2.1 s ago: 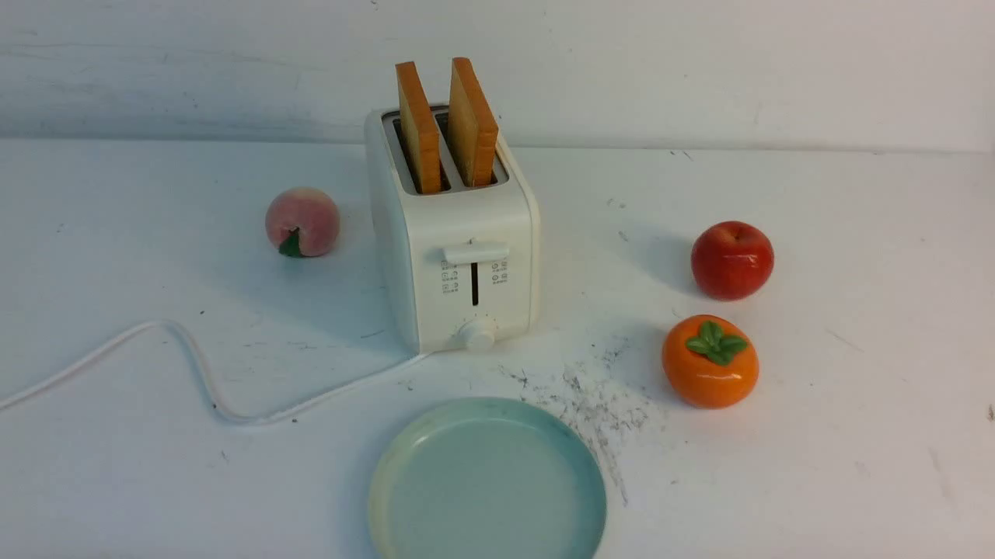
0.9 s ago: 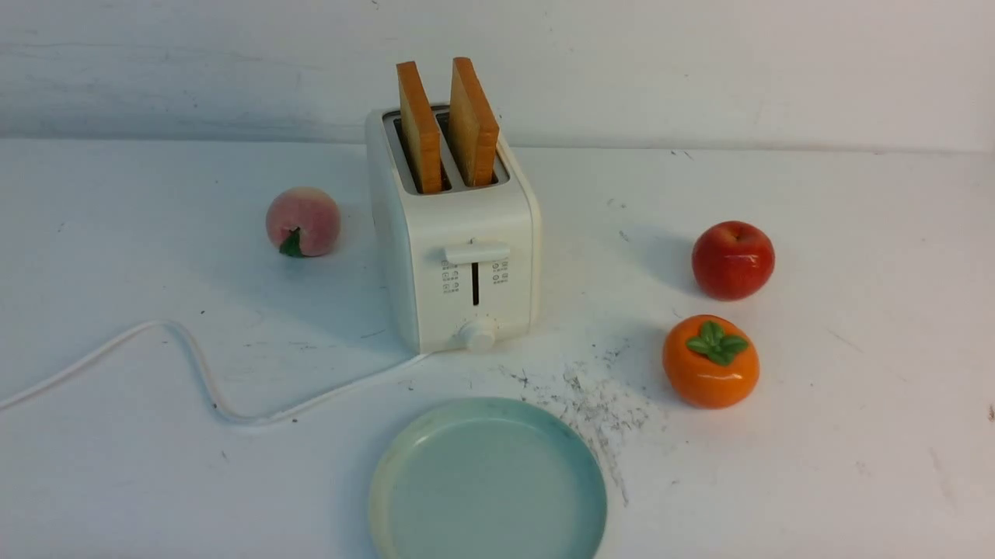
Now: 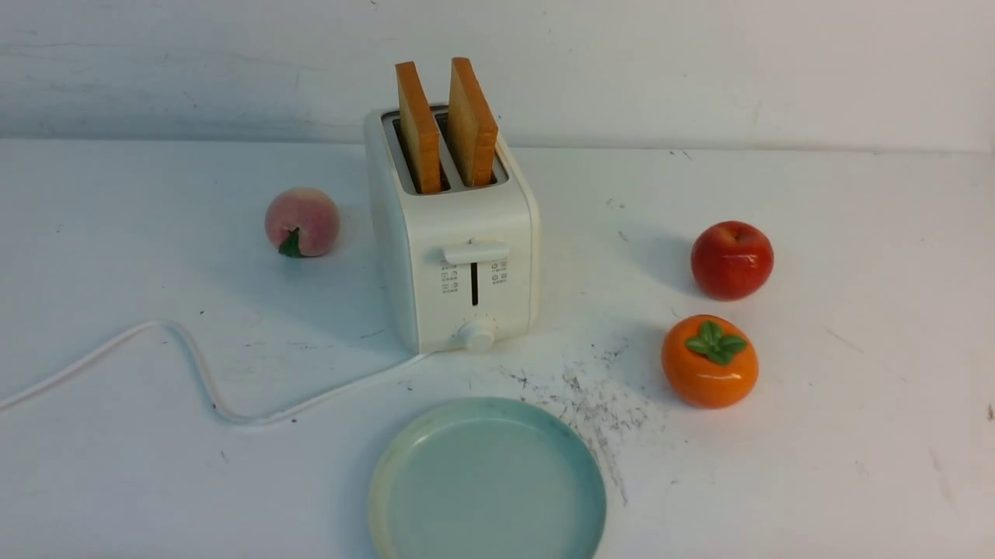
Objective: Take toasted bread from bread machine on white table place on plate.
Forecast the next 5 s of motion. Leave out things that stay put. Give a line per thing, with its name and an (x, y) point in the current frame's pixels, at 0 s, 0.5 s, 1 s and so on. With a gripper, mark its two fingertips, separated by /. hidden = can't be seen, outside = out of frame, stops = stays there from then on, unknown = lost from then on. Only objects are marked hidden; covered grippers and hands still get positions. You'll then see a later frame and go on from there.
toasted bread slice: (473, 132) (473, 132) (473, 132) (473, 132) (473, 132) (473, 132) (473, 132) (473, 129) (498, 84) (688, 14) (591, 282)
robot's left gripper: outside outside outside/(71, 550) outside (293, 510)/(293, 510) (289, 486)/(289, 486) (284, 479)/(284, 479) (282, 492)/(282, 492) (275, 529)/(275, 529) (257, 547)/(258, 547) outside
robot's right gripper: outside outside outside (978, 364)/(980, 364) (584, 369)/(586, 368) (491, 141)/(499, 140) (459, 97)/(506, 86) (457, 155)/(500, 142) (506, 72)/(520, 66) outside (567, 456)/(578, 447)

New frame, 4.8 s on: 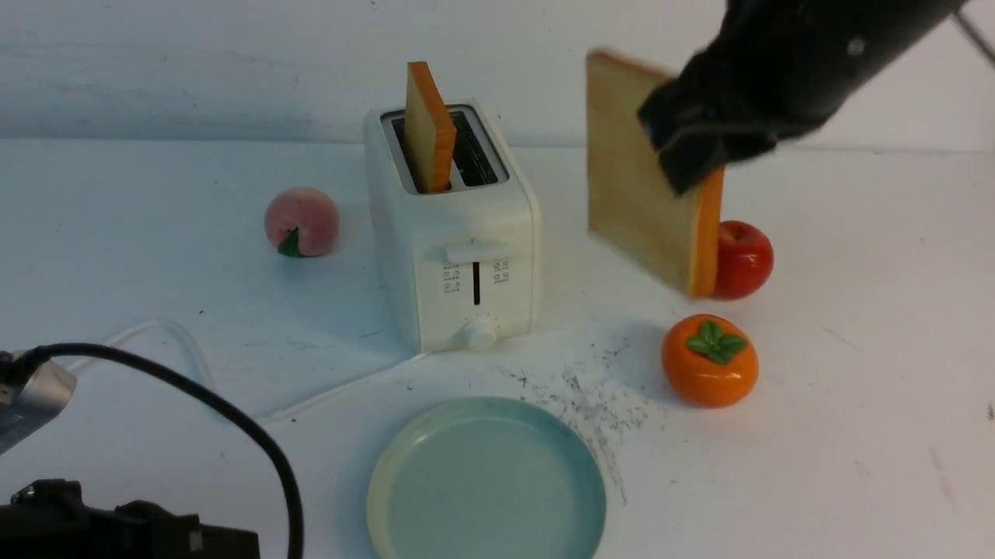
toasted bread slice: (653, 174) (521, 407) (466, 493) (470, 500) (490, 500) (499, 502) stops
robot's left gripper: (249, 557)/(251, 557) outside outside outside outside outside (245, 528)/(256, 523) (352, 351)/(360, 343) (452, 238)/(452, 238) (446, 137)/(449, 136) (410, 122)/(461, 111)
robot's right gripper: (659, 196)/(676, 189) (514, 508)/(523, 499) (496, 509)/(506, 501) (489, 507)/(504, 496) (473, 493)/(510, 467) (524, 426)/(571, 387) (625, 372)/(650, 355) (908, 383)/(908, 383) outside outside outside

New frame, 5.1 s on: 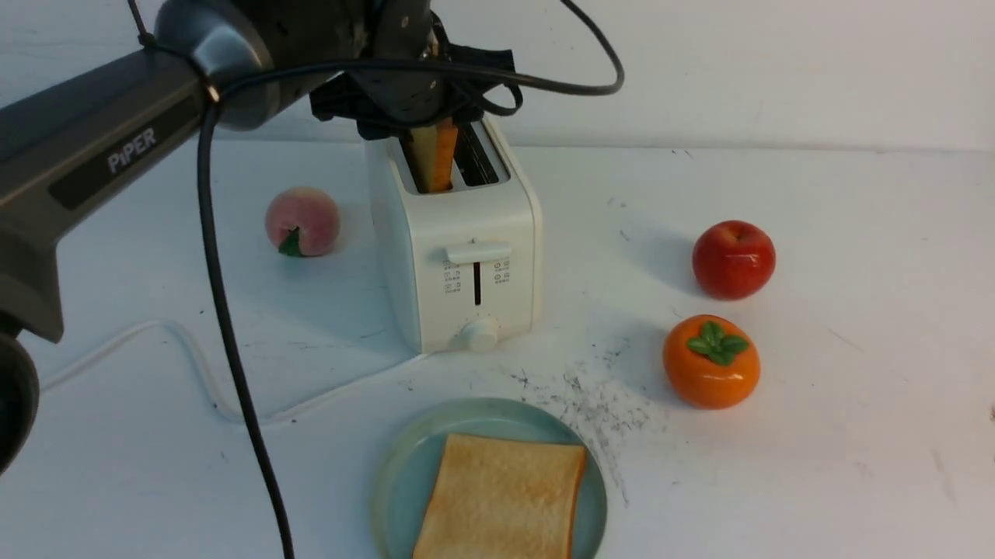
toasted bread slice: (431, 137) (424, 134) (415, 129) hidden (405, 373) (386, 368) (409, 382) (445, 411) (457, 429) (463, 467) (504, 479)
robot's left gripper: (412, 127)/(465, 117) (408, 144)/(455, 143) (404, 46)/(420, 45) outside (412, 391)/(430, 390) (391, 372)/(408, 372) (419, 359)/(435, 363) (453, 387)/(470, 391) (464, 399)/(480, 404) (448, 421)/(517, 437) (460, 421)/(540, 439)
robot's right gripper: outside outside (992, 469)/outside (984, 468)/(993, 464) (982, 468)/(993, 464) (980, 464)/(993, 459) stops

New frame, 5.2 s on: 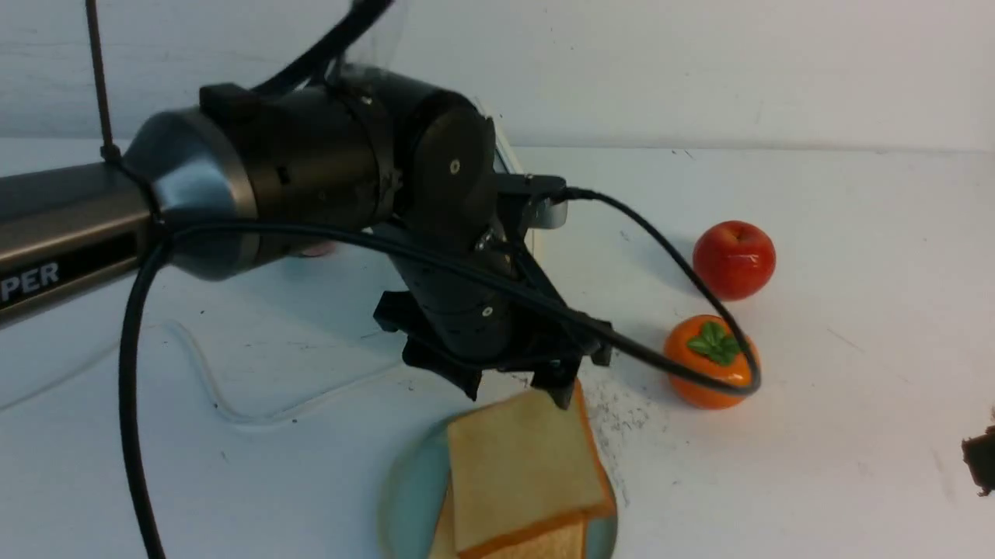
robot's left gripper: (485, 382)/(567, 396) (503, 348)/(561, 358) (531, 349)/(531, 349) (534, 345)/(534, 345) (533, 327)/(533, 327) (525, 323)/(525, 323) (522, 317)/(522, 317) (371, 281)/(371, 281) (64, 471)/(64, 471) (45, 527)/(45, 527) (142, 552)/(142, 552)
robot's right gripper: (974, 464)/outside (973, 465)/outside outside outside outside outside outside outside stops

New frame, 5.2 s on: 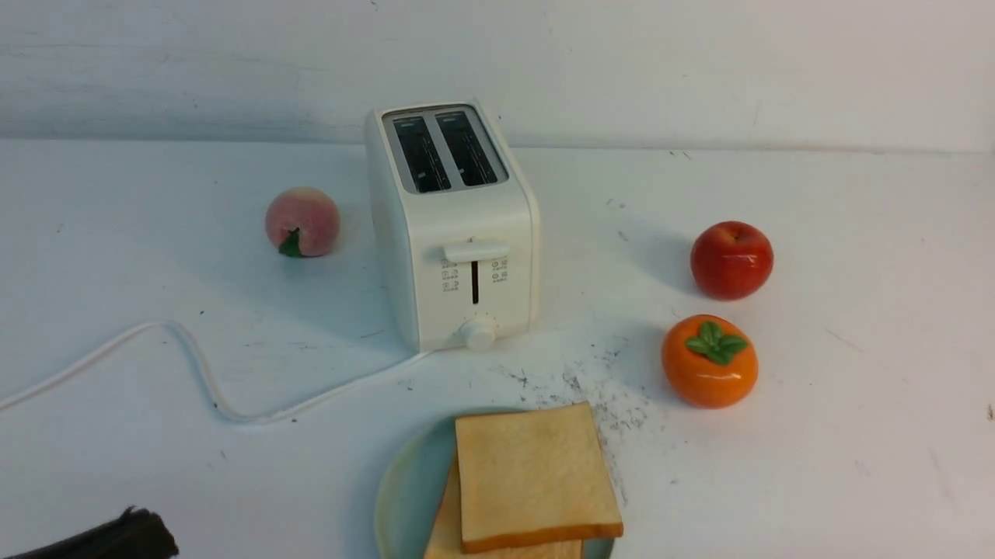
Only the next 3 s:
robot's left gripper: (157, 537)/(157, 537) (35, 533)/(35, 533) outside stops

